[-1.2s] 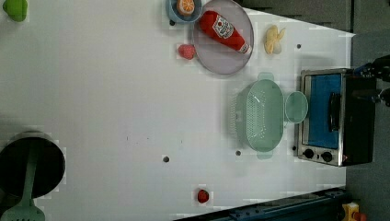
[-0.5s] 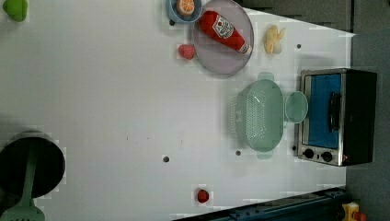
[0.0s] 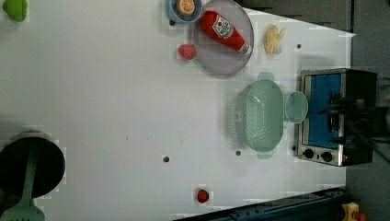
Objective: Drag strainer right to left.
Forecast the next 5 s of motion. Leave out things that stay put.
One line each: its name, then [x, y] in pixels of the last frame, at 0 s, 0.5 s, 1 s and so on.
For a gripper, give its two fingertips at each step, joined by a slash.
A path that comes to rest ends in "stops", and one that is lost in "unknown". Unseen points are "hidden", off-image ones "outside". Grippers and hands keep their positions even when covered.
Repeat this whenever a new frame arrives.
green plastic strainer: [260, 116] [260, 116] [260, 116] [259, 117] [257, 118] [239, 122] [221, 126] [198, 126] [178, 125] [162, 125] [146, 125]
black robot gripper: [317, 113]/[330, 140] [273, 110]/[282, 137] [252, 107]/[254, 133] [246, 106]/[246, 134] [243, 106]/[244, 134] [223, 109]/[224, 138] [202, 111]/[204, 141] [176, 110]/[179, 139] [153, 110]/[157, 139] [134, 111]/[138, 141] [115, 113]/[119, 144]

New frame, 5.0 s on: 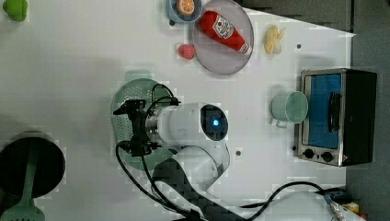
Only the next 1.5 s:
black robot gripper: [113, 113]/[118, 144] [142, 113]/[152, 145] [265, 74]/[275, 109] outside

